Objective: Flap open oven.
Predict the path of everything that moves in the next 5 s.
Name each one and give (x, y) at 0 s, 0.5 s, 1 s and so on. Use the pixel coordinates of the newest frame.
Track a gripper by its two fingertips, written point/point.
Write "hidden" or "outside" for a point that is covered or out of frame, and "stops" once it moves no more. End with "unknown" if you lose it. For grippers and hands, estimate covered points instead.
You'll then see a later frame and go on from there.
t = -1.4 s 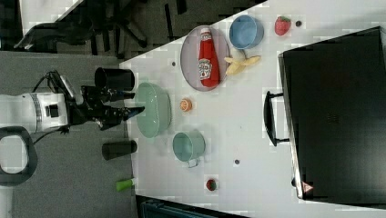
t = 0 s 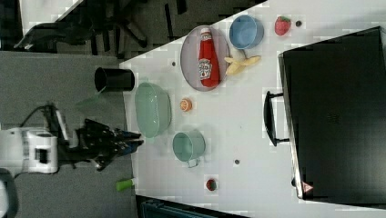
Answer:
robot gripper: (144, 142)/(141, 135) (186, 137)/(184, 132) (229, 132)/(227, 128) (268, 128)/(267, 125) (278, 127)/(278, 124) (286, 125)/(287, 122) (288, 124)/(288, 122) (276, 120)/(276, 118) (267, 119)/(267, 117) (265, 124)/(265, 122) (251, 125)/(251, 122)

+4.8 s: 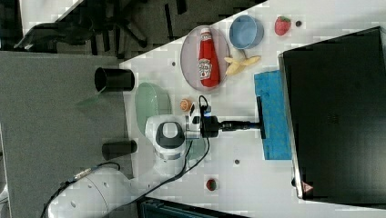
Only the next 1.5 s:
robot gripper: (264, 127)/(264, 125) (231, 121)/(232, 118) (199, 115)/(199, 111) (180, 112)/(182, 107)

